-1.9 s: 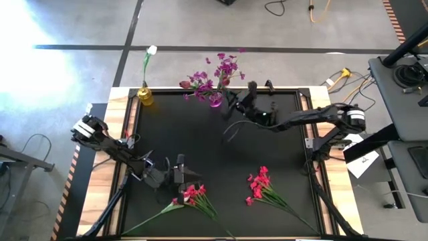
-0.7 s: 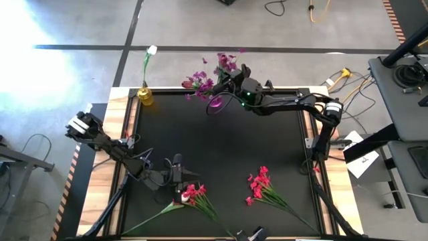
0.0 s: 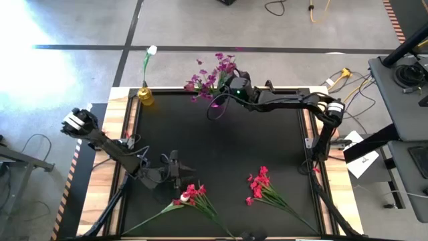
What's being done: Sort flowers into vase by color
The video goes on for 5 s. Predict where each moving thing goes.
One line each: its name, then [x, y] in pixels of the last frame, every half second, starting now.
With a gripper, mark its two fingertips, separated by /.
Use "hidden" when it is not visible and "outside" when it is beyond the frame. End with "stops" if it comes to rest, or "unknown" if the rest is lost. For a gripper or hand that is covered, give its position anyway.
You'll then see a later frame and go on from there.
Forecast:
white tulip: [160, 213] [160, 213] [160, 213] [161, 178] [161, 144] [155, 110] [124, 78] [135, 64] [137, 62] [136, 64] [138, 70]
red flower bunch: [201, 204] [201, 204] [201, 204] [196, 187] [192, 169] [187, 156] [178, 158] stops
left gripper: [196, 169]/[194, 178] [169, 163]/[166, 175] [159, 204]/[168, 213] [161, 176]/[165, 182] [163, 148]/[163, 152] [161, 119]/[158, 121] [144, 90]/[142, 92] [146, 76]/[143, 78] stops
right gripper: [223, 82]/[215, 92] [231, 86]/[225, 99] [237, 104]/[233, 120] [244, 119]/[242, 135] [252, 135]/[250, 149] [257, 147]/[256, 161] [256, 147]/[254, 161] [256, 148]/[254, 162] [257, 150]/[256, 163] stops

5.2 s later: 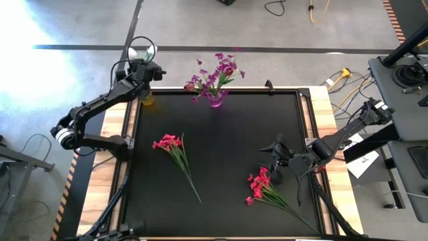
red flower bunch: [178, 158] [178, 158] [178, 158] [178, 158] [181, 157] [182, 150] [167, 125] [140, 89] [126, 60] [144, 84] [172, 123]
left gripper: [146, 78]/[140, 79] [153, 90]/[140, 92] [165, 142]/[159, 153] [182, 159]/[172, 172] [187, 164]/[182, 170] [186, 161]/[184, 164] [173, 138]/[171, 141] [152, 103]/[150, 105] [142, 77]/[139, 79] [153, 102]/[151, 105] [171, 141]/[170, 144]
right gripper: [259, 150]/[257, 164] [258, 149]/[257, 163] [258, 149]/[257, 163] [258, 149]/[257, 163] [258, 150]/[257, 164] [258, 150]/[257, 164] [259, 150]/[257, 164] [259, 148]/[257, 162] [258, 146]/[257, 161] [246, 154]/[247, 171] [228, 163]/[232, 181]

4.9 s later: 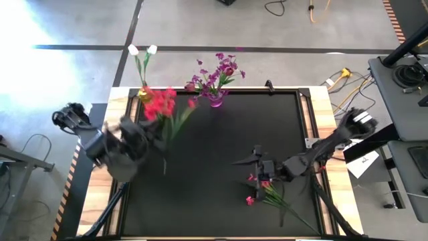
red flower bunch: [166, 119] [209, 145] [219, 147] [222, 145] [222, 147] [223, 151] [235, 155] [242, 155] [240, 156] [244, 149] [246, 149]
left gripper: [166, 137]/[165, 141] [203, 161]/[204, 165] [213, 162]/[214, 165] [216, 159]/[217, 162] [217, 159]/[220, 163] [222, 157]/[226, 167] [231, 153]/[233, 168] [238, 150]/[237, 167] [238, 150]/[237, 165] [242, 155]/[242, 159] [241, 155]/[241, 159]
right gripper: [232, 163]/[236, 181] [204, 164]/[206, 181] [204, 166]/[207, 179] [209, 168]/[210, 172] [215, 165]/[215, 168] [224, 161]/[225, 164] [231, 160]/[232, 162] [235, 159]/[235, 161] [235, 159]/[236, 161] [235, 157]/[236, 163] [235, 153]/[237, 169]

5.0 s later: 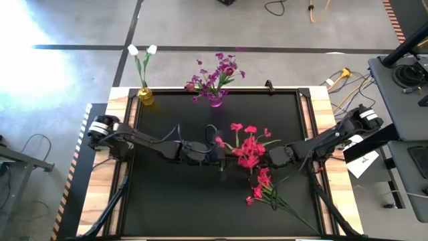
white tulip: [139, 70] [139, 70] [139, 70] [139, 70] [133, 72] [132, 75] [132, 76] [142, 72] stops
white tulip: [146, 70] [146, 70] [146, 70] [146, 70] [145, 71] [150, 78] [154, 78] [152, 87] stops
red flower bunch: [246, 149] [184, 115] [143, 74] [140, 62] [138, 62] [141, 63] [147, 70] [149, 76] stops
left gripper: [241, 155]/[241, 159] [178, 129]/[180, 131] [146, 91]/[149, 92] [142, 80]/[144, 80] [142, 82]/[145, 82] [144, 83]/[147, 83] [146, 86]/[148, 87] [141, 89]/[153, 93] [148, 106]/[156, 111] [158, 128]/[158, 131] [174, 153]/[173, 157]
right gripper: [235, 153]/[237, 169] [243, 154]/[247, 173] [243, 153]/[245, 172] [243, 153]/[245, 172] [243, 153]/[245, 172] [244, 153]/[245, 172] [245, 153]/[246, 172] [245, 153]/[246, 172] [248, 162]/[252, 179] [251, 172]/[259, 189] [273, 189]/[266, 202]

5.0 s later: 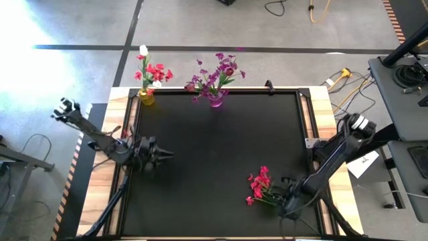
red flower bunch: [272, 196] [265, 192] [244, 181] [229, 160] [219, 156] [218, 161] [217, 157] [201, 136] [173, 113] [146, 90] [124, 72]
left gripper: [174, 153]/[173, 157] [180, 158]/[180, 161] [191, 158]/[190, 161] [201, 152]/[200, 155] [217, 150]/[217, 163] [221, 154]/[221, 163] [221, 156]/[221, 159] [198, 139]/[199, 143] [173, 120]/[175, 123] [149, 100]/[151, 102] [129, 84]/[132, 86]
right gripper: [273, 189]/[266, 202] [268, 193]/[266, 197] [252, 184]/[252, 187] [232, 161]/[233, 165] [221, 157]/[221, 161] [222, 159]/[222, 162] [222, 156]/[223, 164] [230, 147]/[233, 165] [235, 148]/[236, 164] [239, 148]/[238, 163] [243, 149]/[241, 162]

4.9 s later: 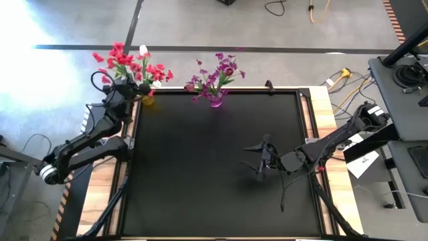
white tulip: [150, 89] [152, 87] [152, 86] stops
left gripper: [129, 84]/[132, 86] [130, 82]/[133, 84] [135, 85]/[138, 87] [136, 83]/[139, 85] [137, 84]/[140, 86] [138, 86]/[140, 88] [136, 85]/[143, 89] [145, 92]/[155, 101] [185, 126]/[182, 144] [197, 161]/[197, 167] [183, 147]/[183, 151]
right gripper: [243, 149]/[241, 162] [243, 149]/[241, 162] [243, 149]/[241, 162] [245, 156]/[249, 172] [246, 157]/[251, 174] [246, 157]/[251, 174] [246, 157]/[251, 174] [246, 157]/[250, 173] [246, 155]/[247, 171] [242, 151]/[245, 168] [248, 142]/[252, 155]

